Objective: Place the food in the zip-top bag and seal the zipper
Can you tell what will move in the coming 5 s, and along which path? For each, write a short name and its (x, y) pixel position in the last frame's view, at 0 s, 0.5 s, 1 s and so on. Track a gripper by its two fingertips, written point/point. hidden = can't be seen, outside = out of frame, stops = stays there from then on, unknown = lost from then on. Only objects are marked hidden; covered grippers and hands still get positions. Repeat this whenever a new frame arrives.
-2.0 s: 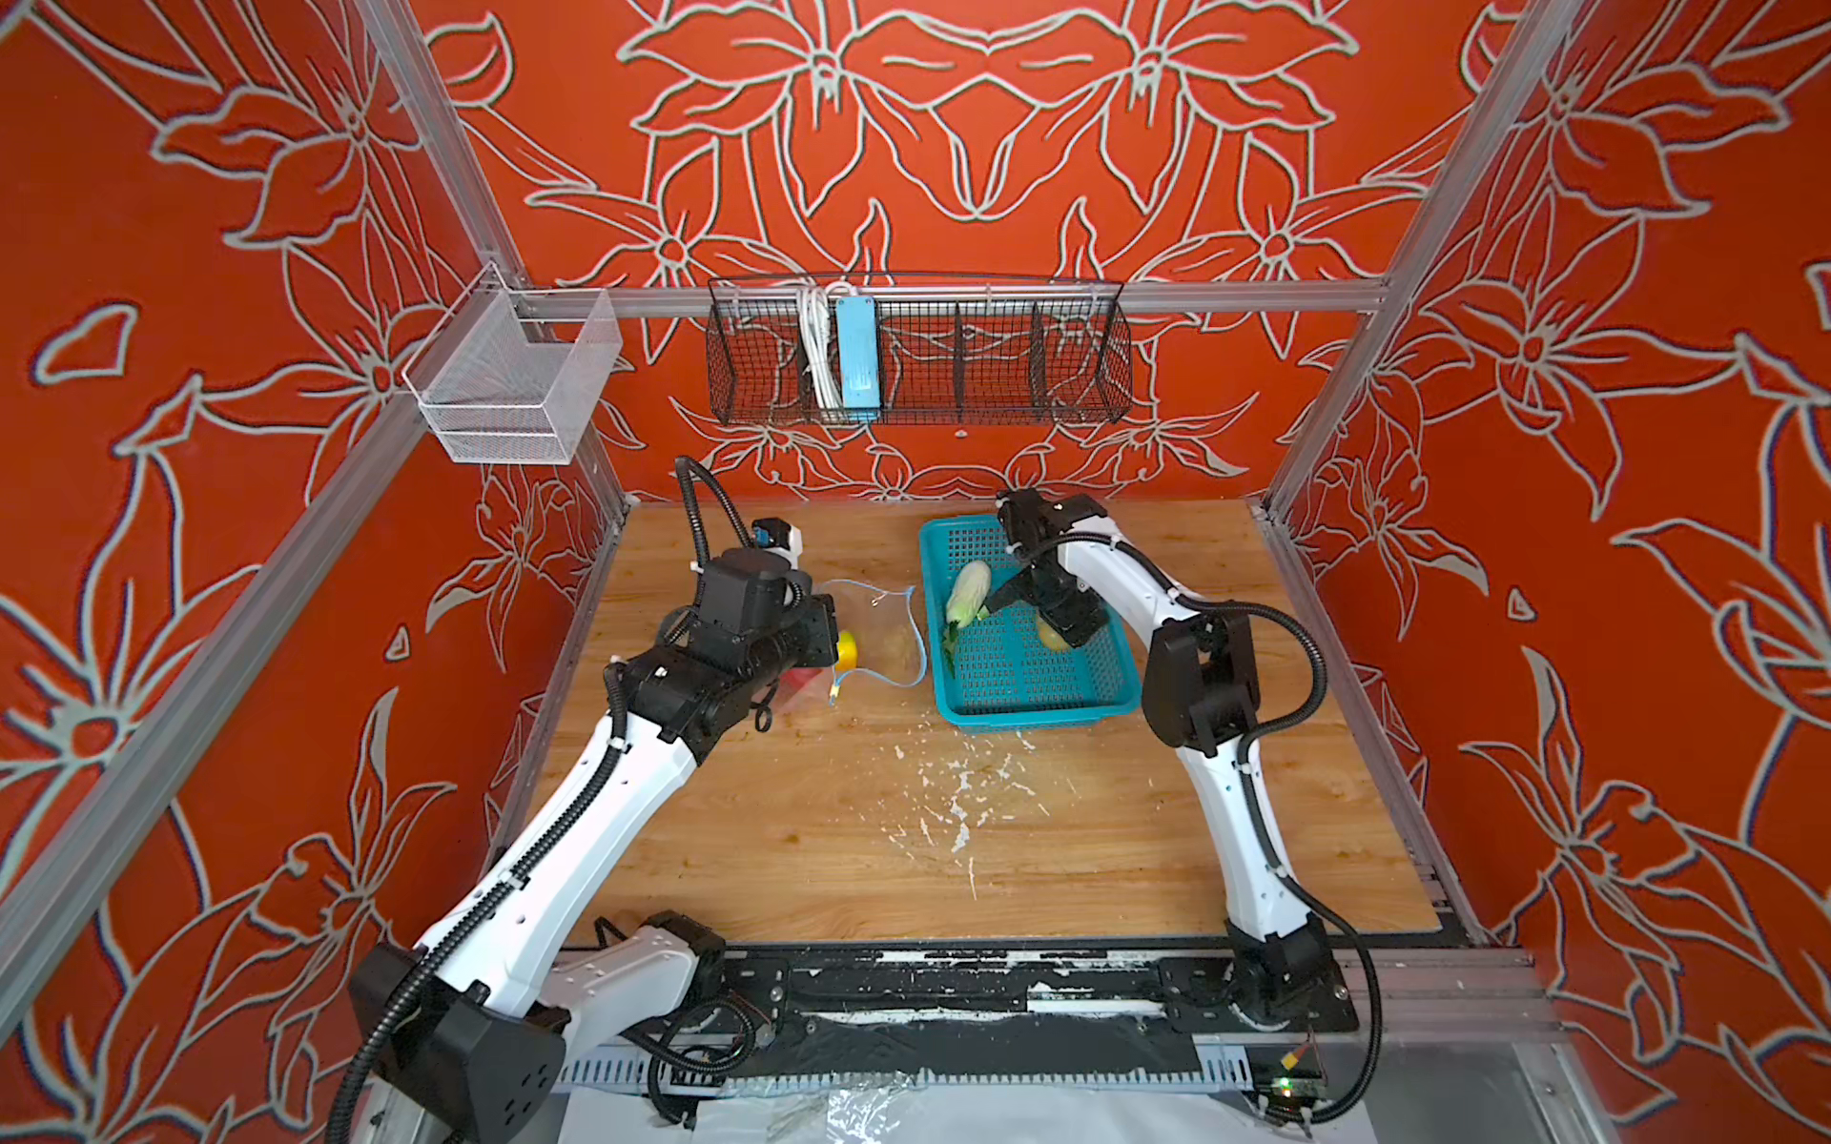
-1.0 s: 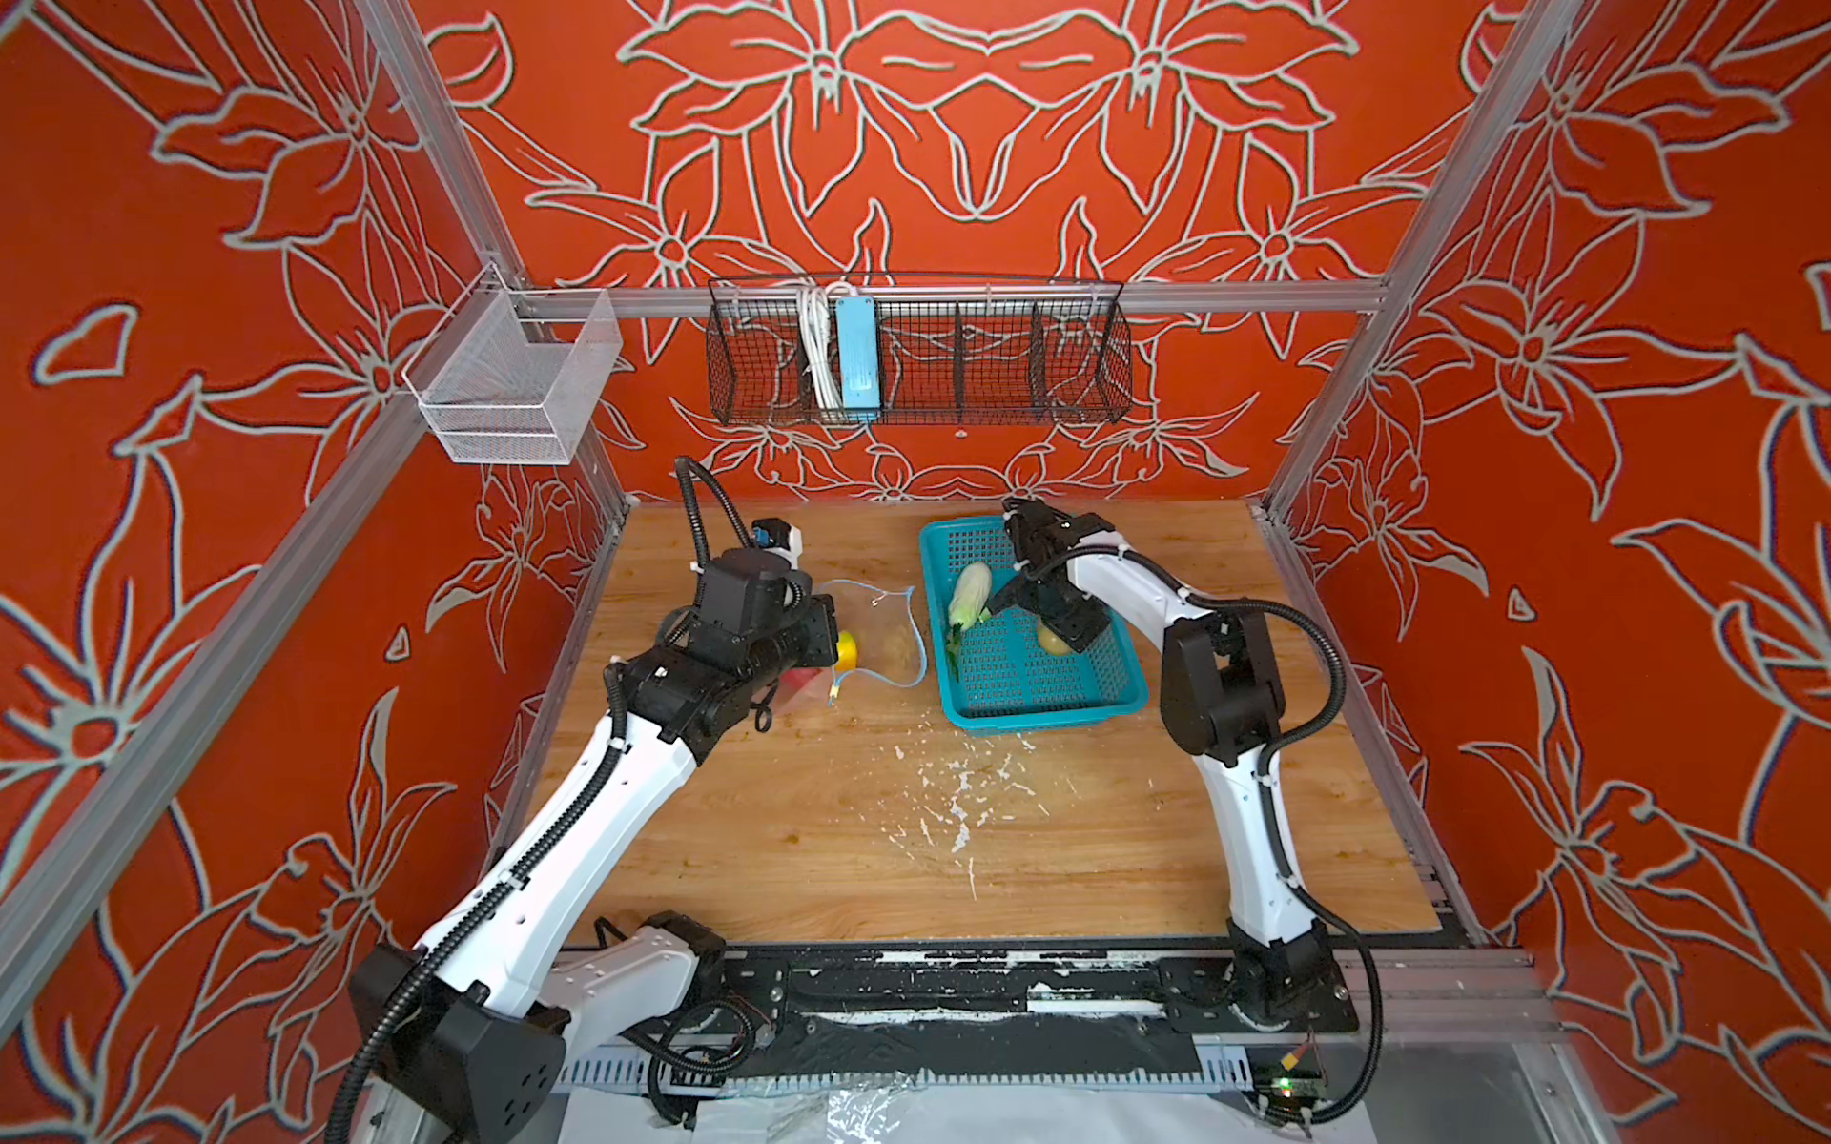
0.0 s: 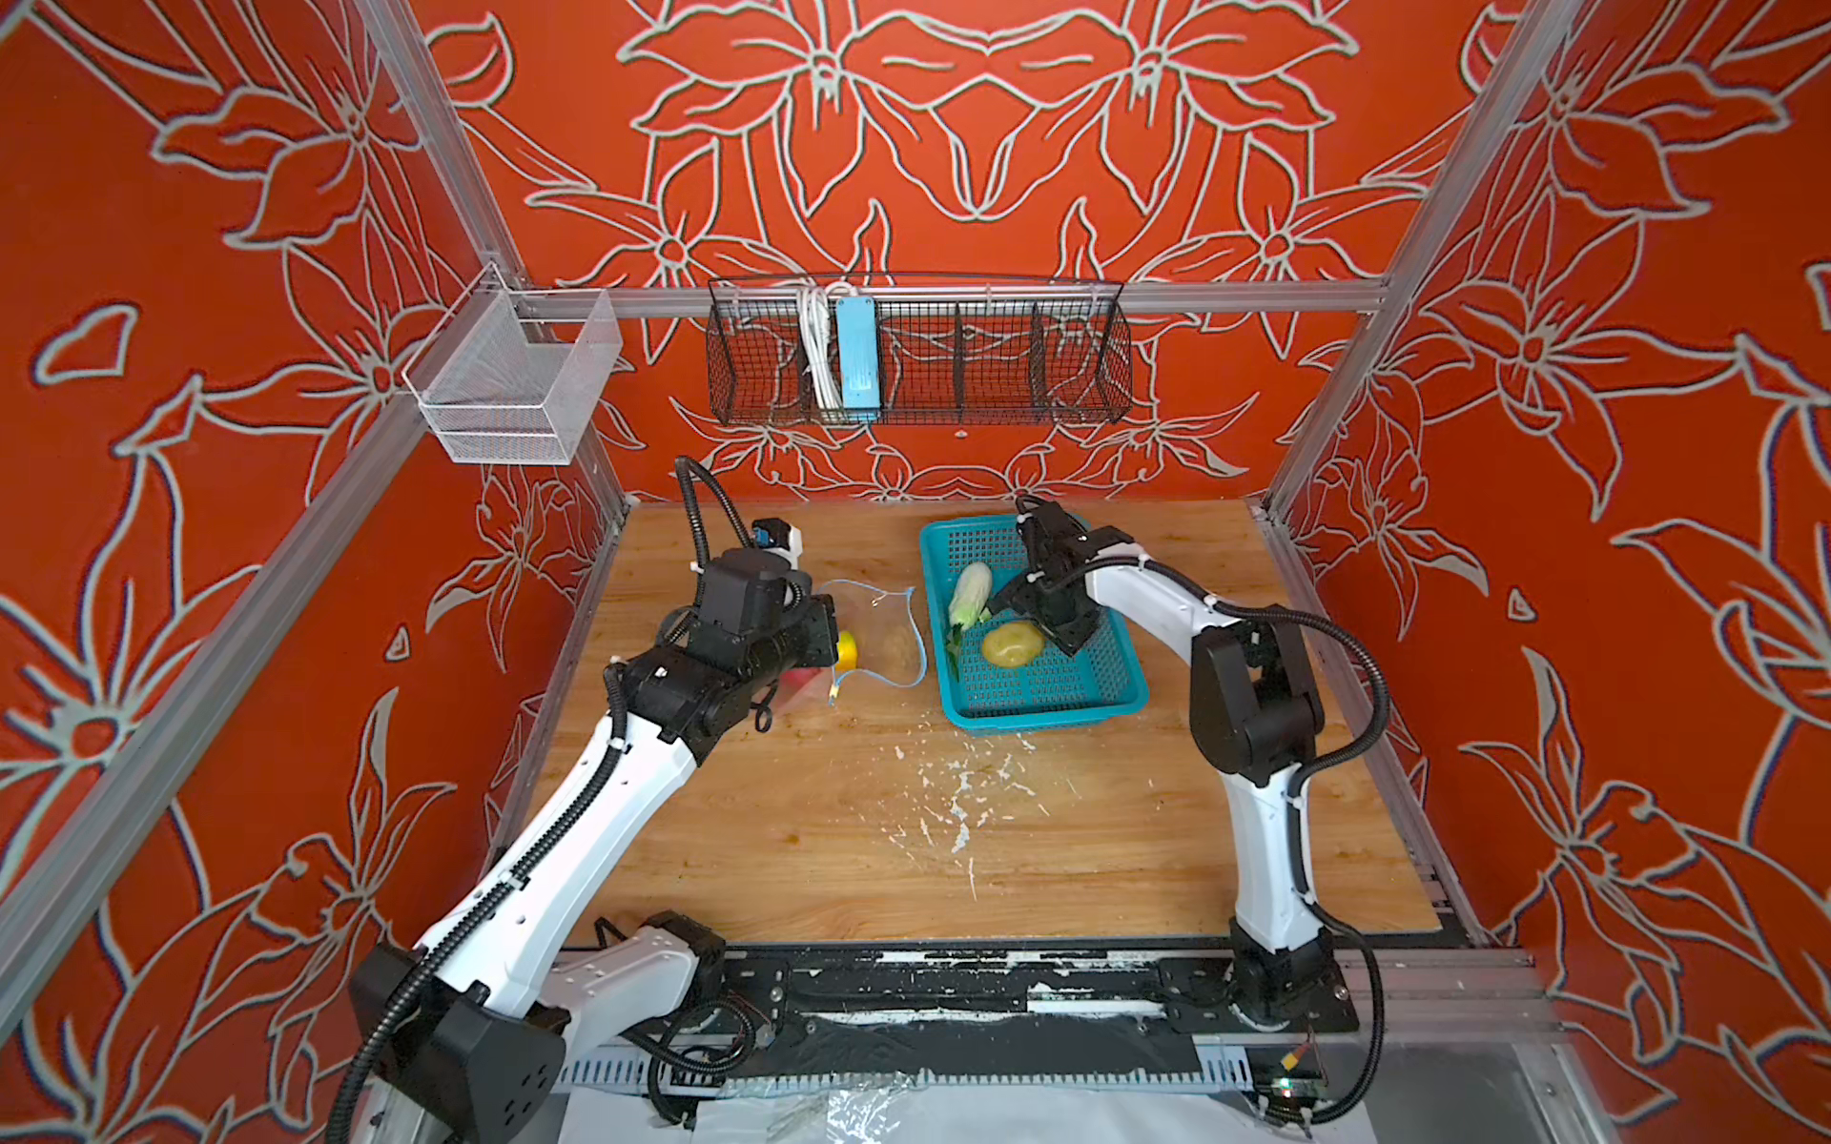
yellow potato: (1010, 646) (1016, 652) (1011, 649) (1006, 646) (1005, 646) (1009, 641) (1012, 636) (1001, 622) (955, 610) (907, 592) (878, 595)
right gripper: (1019, 615)/(1067, 652) (1010, 619)/(1064, 665) (994, 619)/(1047, 671) (985, 616)/(1040, 672) (982, 617)/(1039, 671) (991, 615)/(1042, 664) (998, 611)/(1044, 656) (992, 599)/(1034, 642) (942, 591)/(975, 632) (884, 583)/(907, 629) (850, 595)/(875, 643)

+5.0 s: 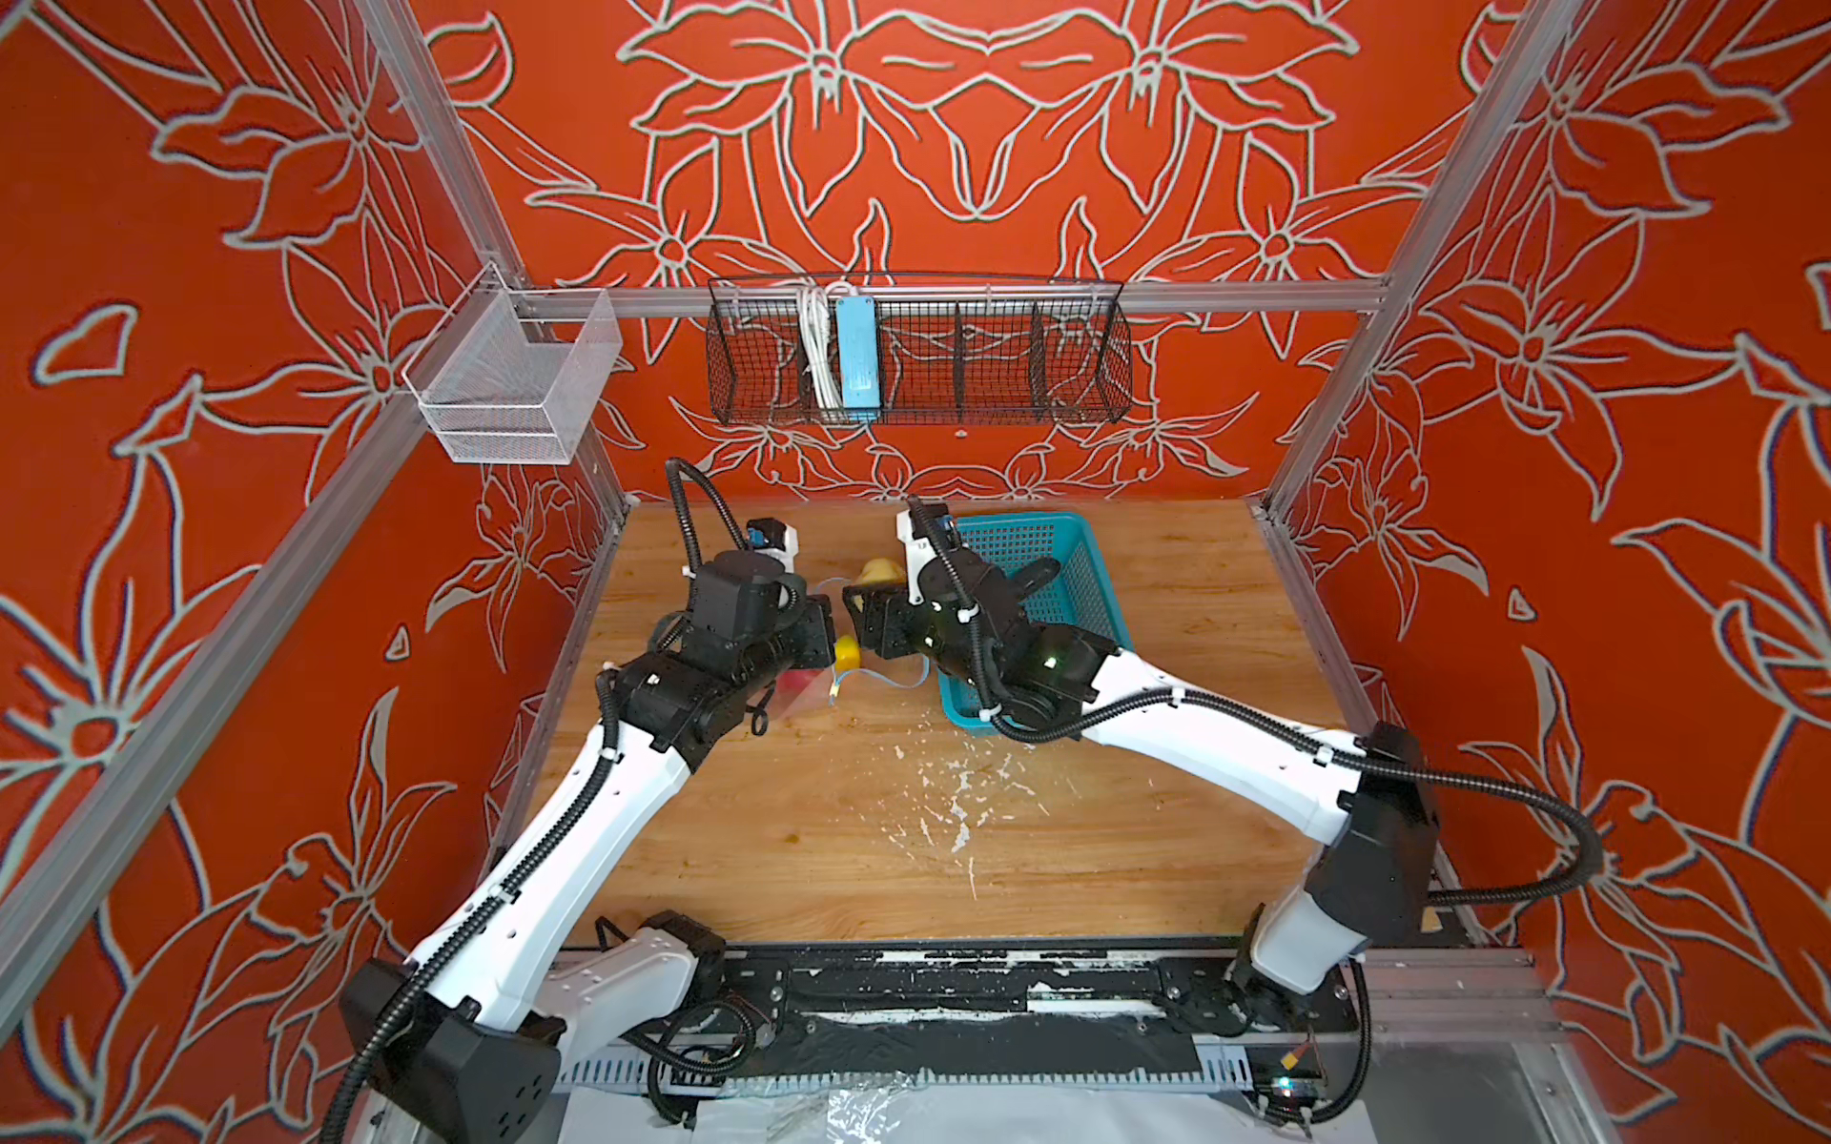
yellow potato: (878, 595) (873, 615) hidden (852, 659) stops
right gripper: (850, 595)/(875, 643) (847, 615)/(867, 664) (833, 623)/(843, 672) (868, 615)/(883, 666) (921, 604)/(929, 656) (963, 592)/(970, 643) (990, 592)/(1004, 639) (983, 597)/(1014, 637) (992, 608)/(1039, 647) stops

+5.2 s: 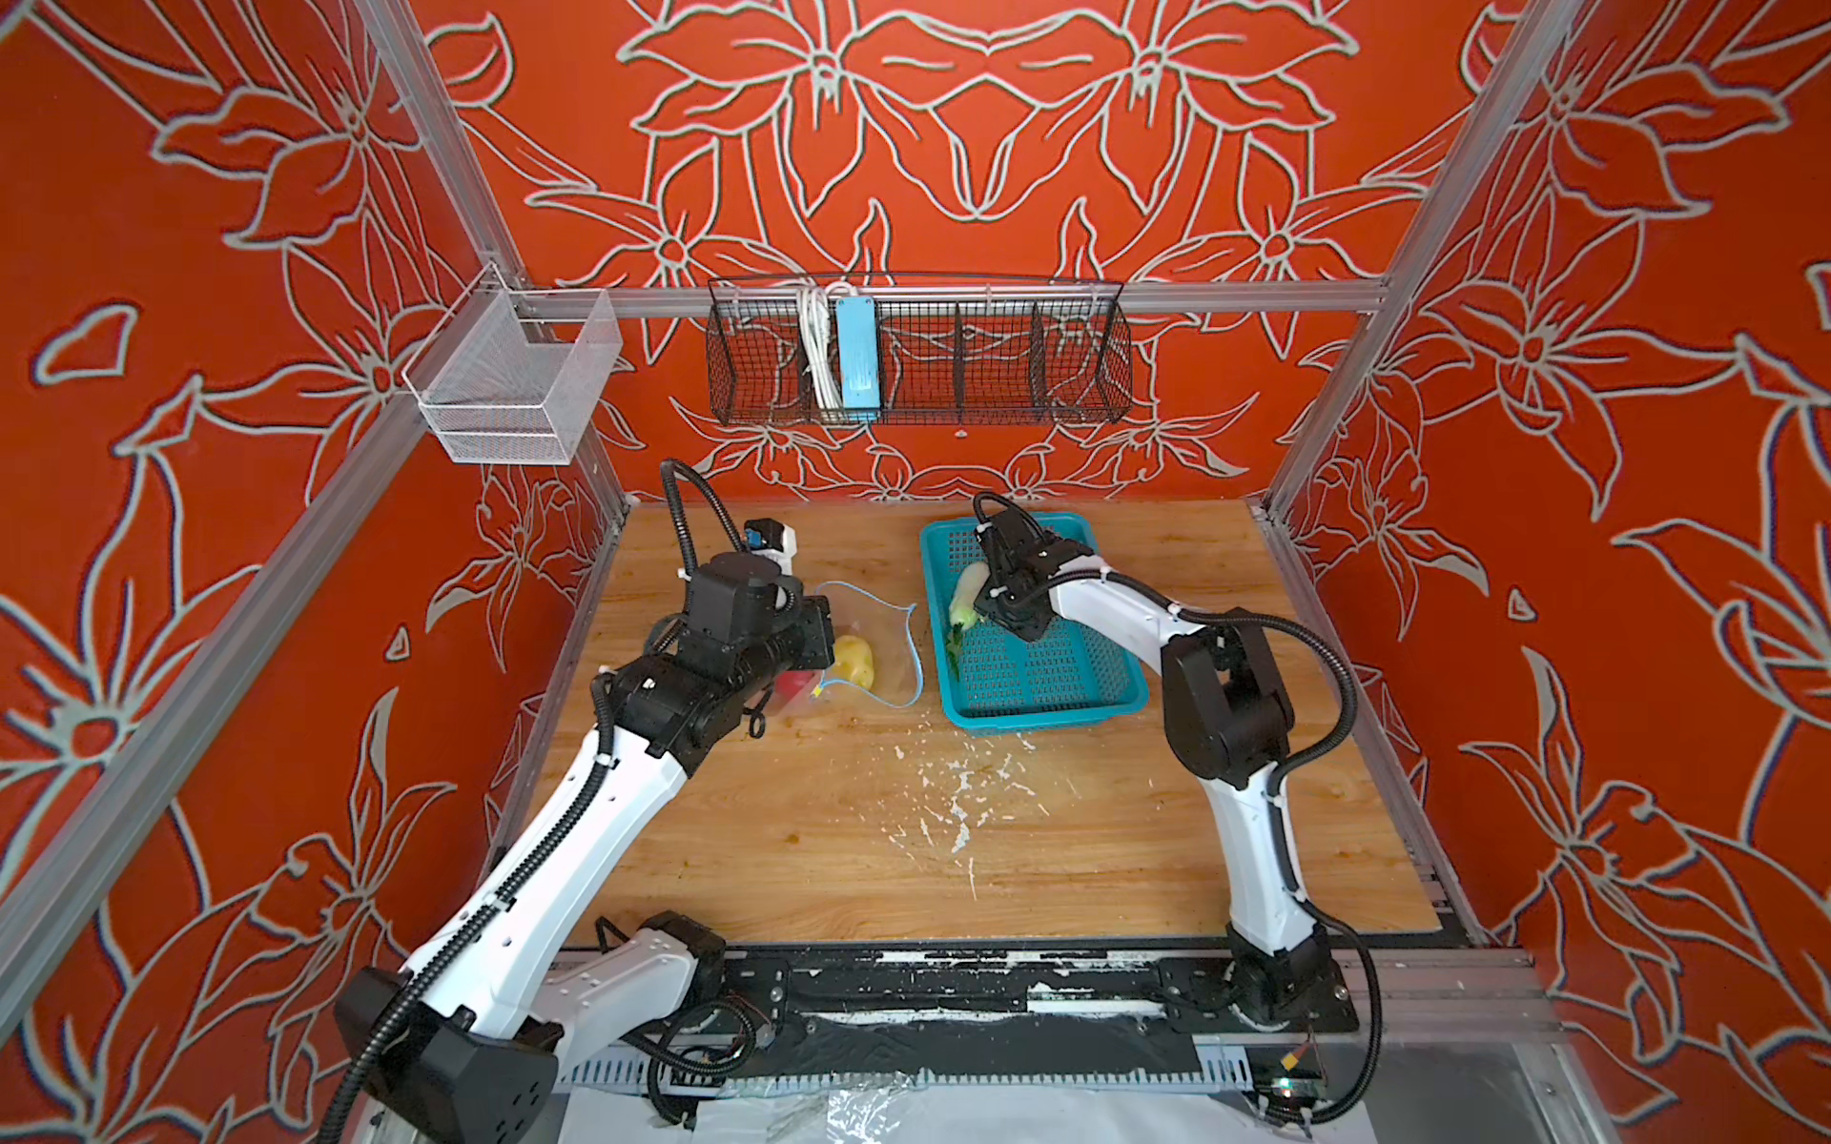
dark purple eggplant: hidden hidden hidden (1024, 595) (1024, 598) (1024, 602) (1010, 610) (973, 634) (937, 659) (899, 668) (860, 649)
right gripper: (981, 606)/(1027, 638) (980, 603)/(1023, 634) (984, 605)/(1020, 631) (994, 613)/(1022, 634) (1000, 621)/(1026, 643) (1003, 629)/(1029, 650) (993, 644)/(1018, 664) (966, 674)/(990, 695) (938, 703)/(961, 726) (902, 712)/(925, 733) (865, 692)/(886, 710)

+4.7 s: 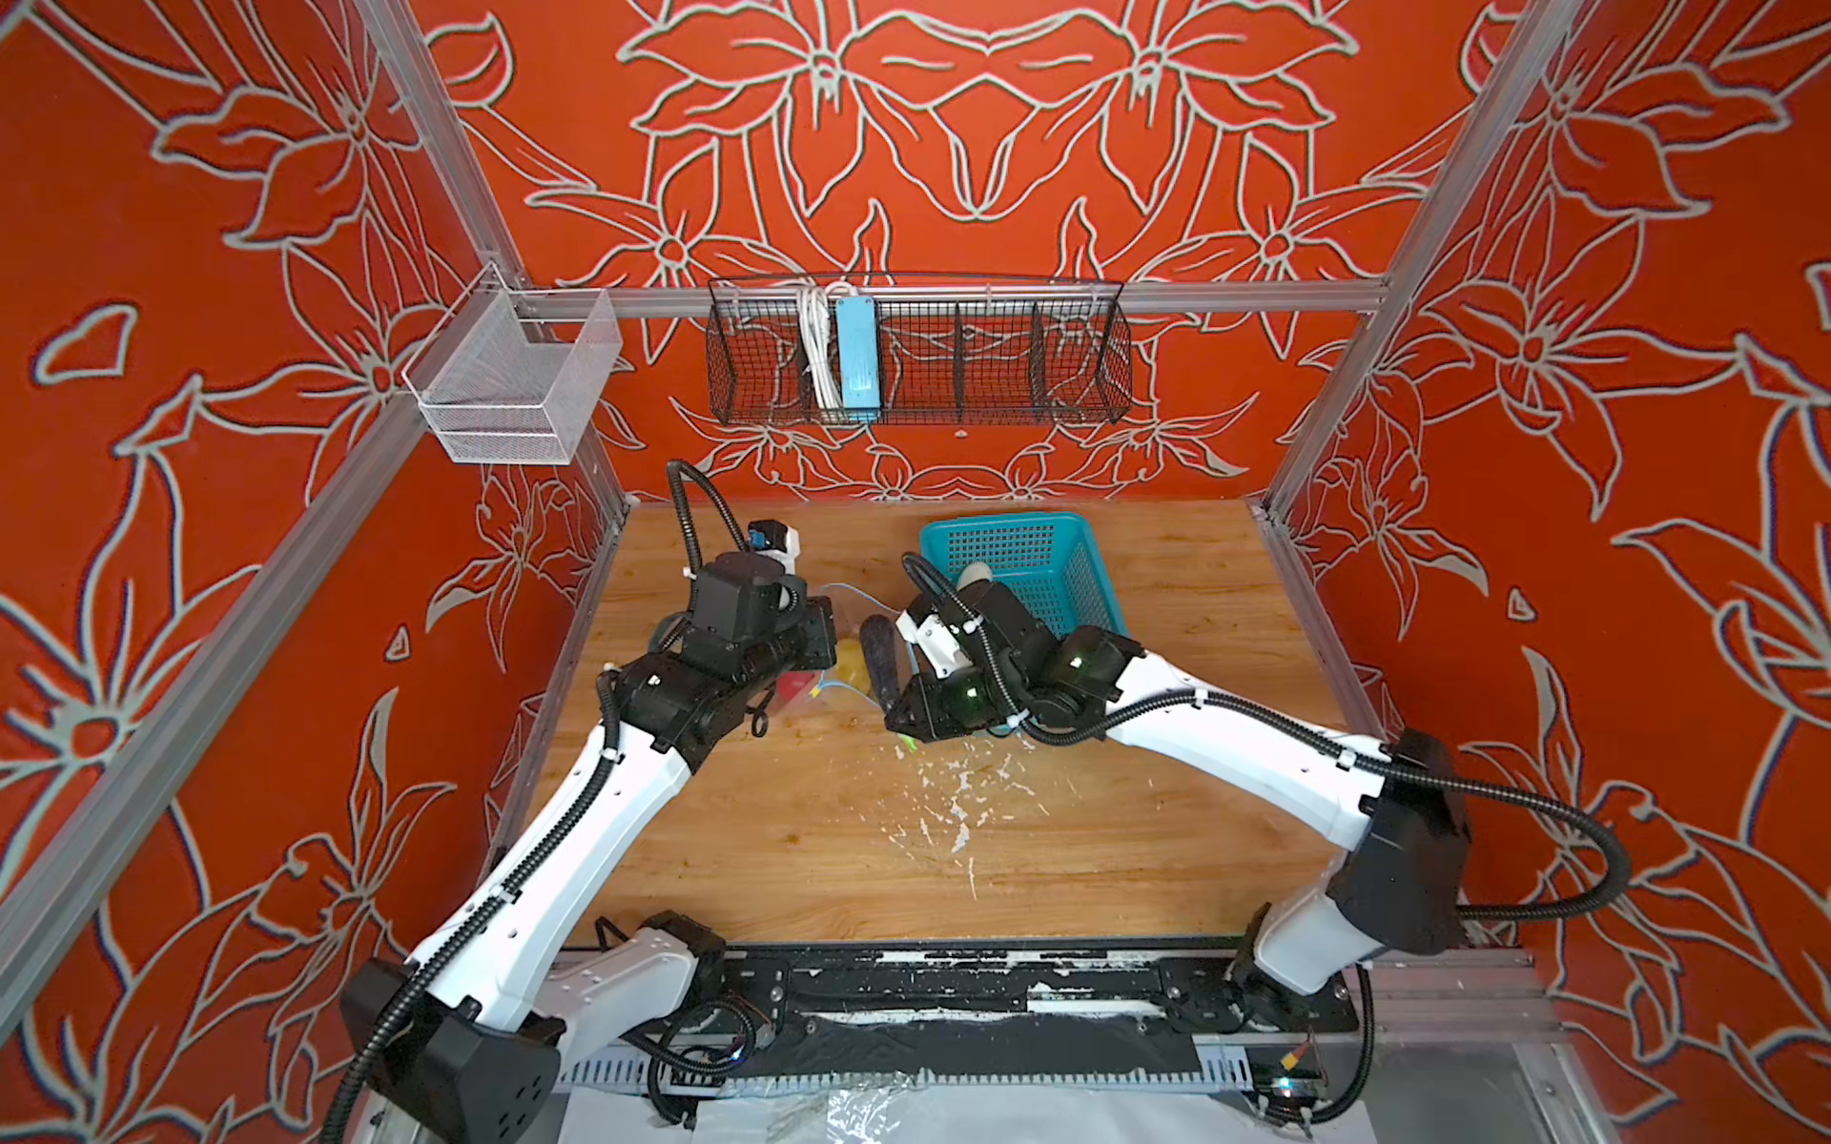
dark purple eggplant: (884, 669) (844, 635) (827, 656) (810, 677) (803, 681) (801, 681) stops
right gripper: (887, 712)/(910, 732) (850, 678)/(870, 695) (860, 664)/(875, 690) (871, 649)/(880, 685) (905, 637)/(910, 676) (938, 638)/(947, 678) (970, 618)/(976, 655) (964, 621)/(970, 658) (958, 611)/(965, 646) (953, 599)/(964, 636) (956, 593)/(978, 626)

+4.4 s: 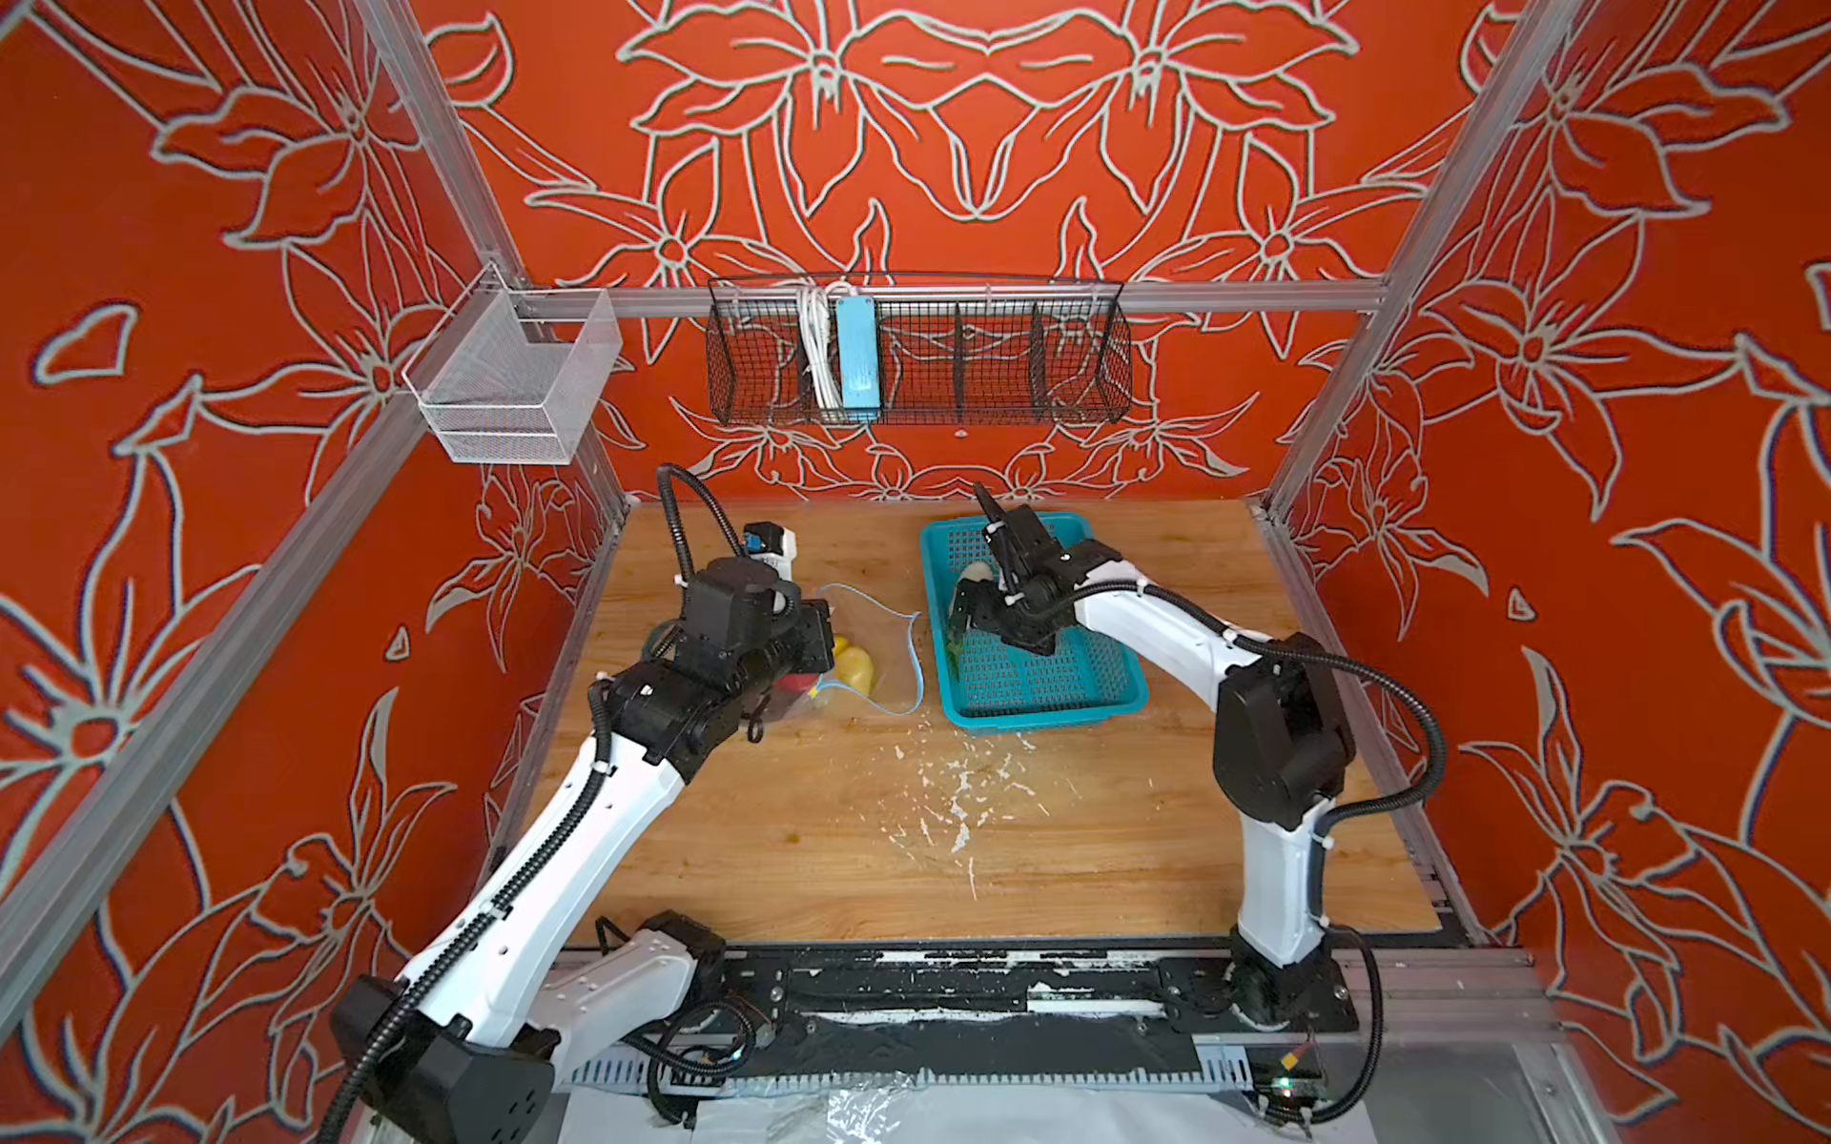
white radish with green leaves: (967, 603) (968, 603) (969, 602) (970, 601) (976, 603) (981, 606) (1003, 588) (1007, 569) (978, 555) (952, 543) (932, 522)
right gripper: (953, 601)/(961, 638) (956, 594)/(976, 628) (958, 587)/(990, 619) (961, 581)/(1004, 609) (968, 583)/(1007, 611) (976, 586)/(1010, 612) (999, 565)/(1030, 592) (1000, 543)/(1025, 575) (965, 531)/(985, 573) (937, 522)/(958, 573) (915, 496)/(939, 554)

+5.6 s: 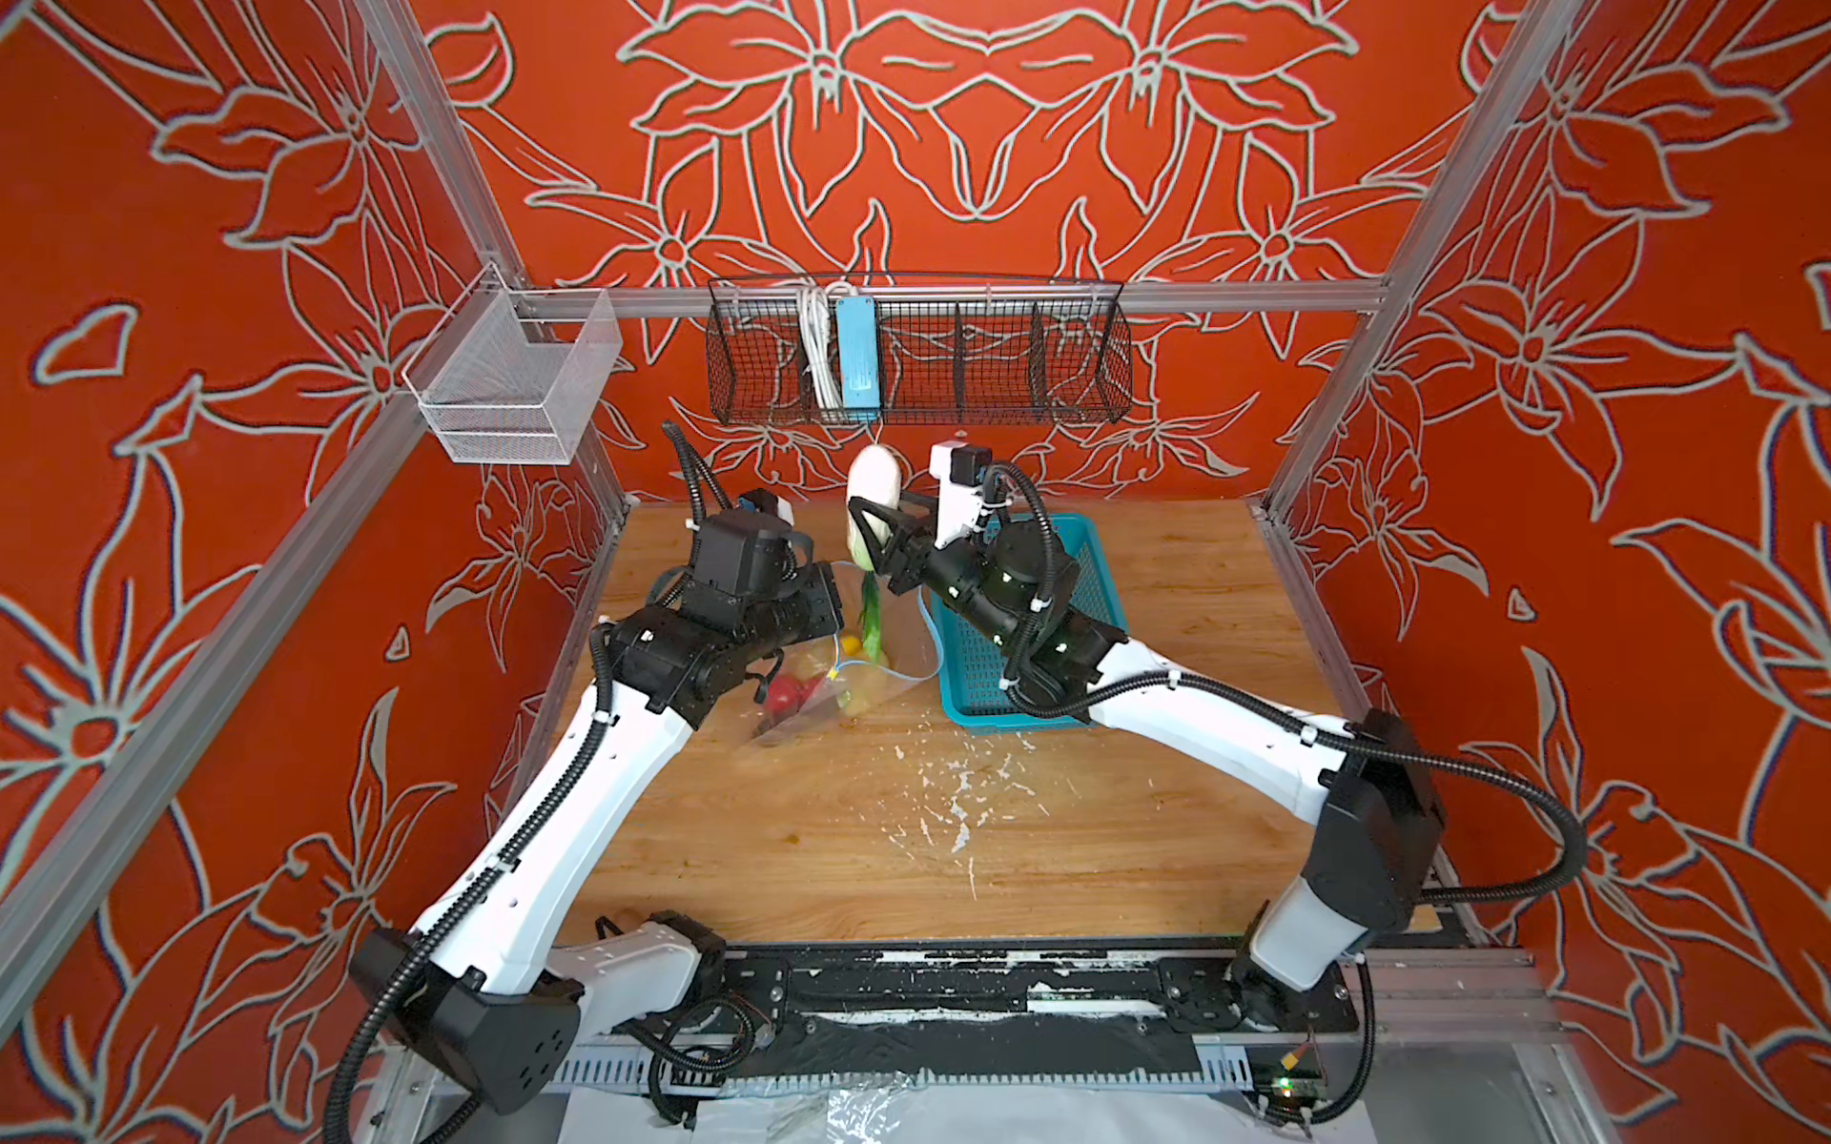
yellow potato: (861, 686) (864, 695) (860, 695) (855, 695) (847, 701) (844, 701) (863, 703) (882, 705) (901, 706) stops
dark purple eggplant: (795, 718) (798, 724) (795, 725) (792, 726) (781, 718) (767, 706) (795, 727) (824, 748) (853, 769) stops
white radish with green leaves: (870, 535) (847, 558) (851, 580) (855, 603) (847, 632) (810, 658) (824, 683) (838, 707) (853, 732) stops
clear zip-top bag: (850, 658) (847, 664) (841, 665) (835, 666) (818, 666) (807, 666) (826, 674) (845, 682) (864, 689) stops
small yellow fruit: (850, 646) (853, 658) (851, 662) (850, 666) hidden hidden hidden hidden hidden hidden (873, 698)
red fruit: (784, 695) (787, 701) (782, 698) (778, 695) (772, 684) (764, 672) (780, 698) (796, 724) (812, 749) stops
right gripper: (853, 506)/(881, 563) (824, 538)/(855, 586) (834, 569)/(866, 613) (844, 601)/(875, 641) (835, 638)/(867, 669) (830, 649)/(858, 684) (834, 631)/(860, 666) (839, 613)/(862, 649) (844, 595)/(864, 632) (882, 602)/(909, 646) (941, 641)/(967, 681)

